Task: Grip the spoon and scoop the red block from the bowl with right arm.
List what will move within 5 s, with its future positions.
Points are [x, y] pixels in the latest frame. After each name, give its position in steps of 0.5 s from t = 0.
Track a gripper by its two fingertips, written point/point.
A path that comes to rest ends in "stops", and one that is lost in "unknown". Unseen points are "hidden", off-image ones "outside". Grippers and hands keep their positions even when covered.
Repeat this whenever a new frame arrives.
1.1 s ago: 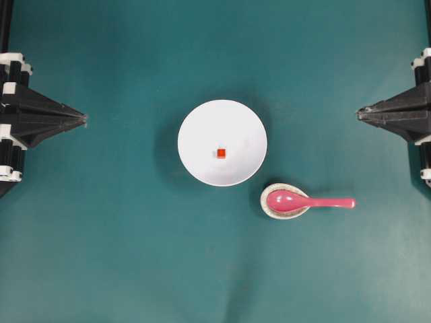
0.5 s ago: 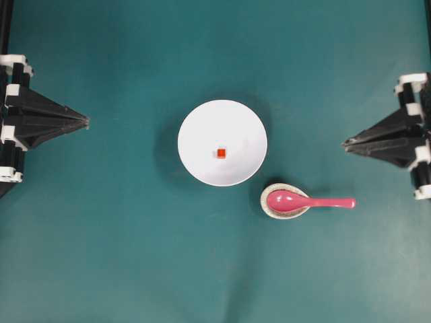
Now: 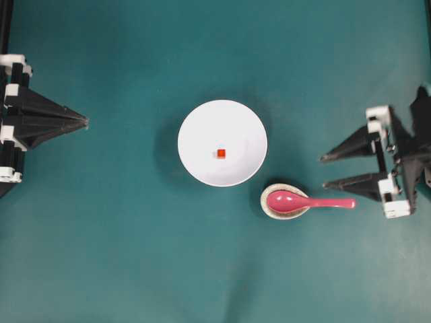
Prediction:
pink spoon: [307, 201] [307, 201] [307, 201] [307, 201] [307, 202] [295, 192] [268, 167] [242, 143] [244, 131] [247, 148] [243, 148]
small red block: [221, 153] [221, 153] [221, 153] [221, 153] [221, 153] [221, 153] [221, 153] [221, 153] [221, 153] [221, 153] [216, 145]
robot's right gripper: [332, 197]/[324, 154] [334, 216]/[331, 178] [334, 224]/[333, 185] [333, 220]/[332, 187] [333, 216]/[332, 191] [333, 216]/[332, 192] [305, 173]/[305, 145] [275, 138]/[272, 113] [265, 135]/[268, 112] [266, 161]/[267, 137] [260, 160]/[261, 137]

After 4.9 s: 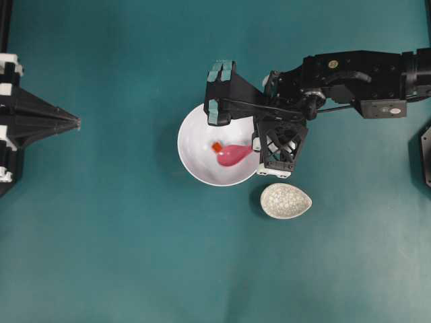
pink spoon: [243, 151] [242, 134] [242, 140] [231, 144] [224, 141] [217, 140] [209, 140] [201, 141] [211, 131] [232, 111] [236, 105]
small red block: [217, 147] [212, 139] [211, 143] [199, 143] [192, 144] [187, 144] [181, 143] [175, 142] [186, 131] [206, 109] [211, 103]
robot's left gripper: [67, 120]/[66, 127] [67, 120]/[66, 127] [67, 120]/[66, 127] [67, 120]/[66, 127] [67, 120]/[66, 127] [67, 120]/[66, 127] [67, 120]/[66, 127] [67, 120]/[66, 127] [67, 120]/[66, 127] [58, 126]/[57, 133] [53, 130]/[51, 137]
robot's right gripper: [261, 161]/[263, 138] [263, 145]/[266, 123] [262, 151]/[265, 128] [251, 156]/[253, 133] [246, 154]/[248, 131] [241, 155]/[244, 132] [239, 158]/[243, 136] [227, 160]/[232, 138] [239, 145]/[243, 122] [272, 124]/[274, 99] [271, 121]/[273, 96]

